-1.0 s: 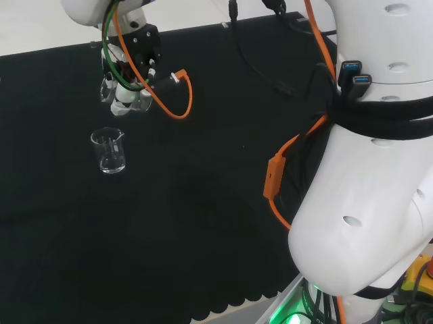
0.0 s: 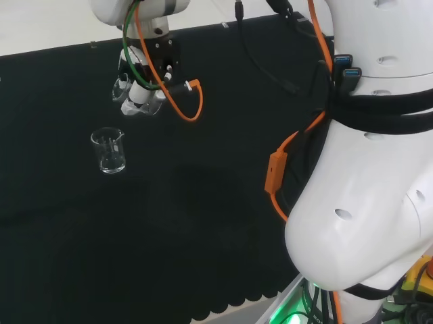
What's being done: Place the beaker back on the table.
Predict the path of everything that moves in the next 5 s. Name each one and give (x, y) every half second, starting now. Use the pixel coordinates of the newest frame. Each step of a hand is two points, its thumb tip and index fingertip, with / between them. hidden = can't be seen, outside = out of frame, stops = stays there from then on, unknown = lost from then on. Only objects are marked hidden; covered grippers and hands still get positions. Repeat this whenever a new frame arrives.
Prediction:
clear glass beaker: (137, 97) (143, 100) (149, 103) (154, 108) (153, 115) (152, 117) (151, 120) (151, 121) (151, 123) (153, 125) (154, 125)
white and black robot hand: (126, 111)/(122, 85) (131, 113)/(129, 88) (137, 114)/(135, 90) (141, 118)/(140, 95) (143, 126)/(140, 104) (143, 125)/(140, 104) (142, 128)/(139, 107) (141, 129)/(139, 108) (142, 131)/(140, 110) (144, 133)/(142, 112) (146, 132)/(144, 112)

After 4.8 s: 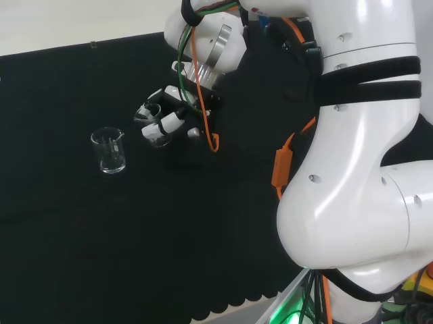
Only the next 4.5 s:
white and black robot hand: (145, 133)/(143, 112) (147, 131)/(146, 111) (147, 132)/(145, 112) (148, 133)/(147, 113) (152, 134)/(150, 114) (152, 134)/(150, 114) (151, 134)/(150, 114) (146, 132)/(147, 111) (145, 132)/(144, 109) (147, 128)/(147, 102)

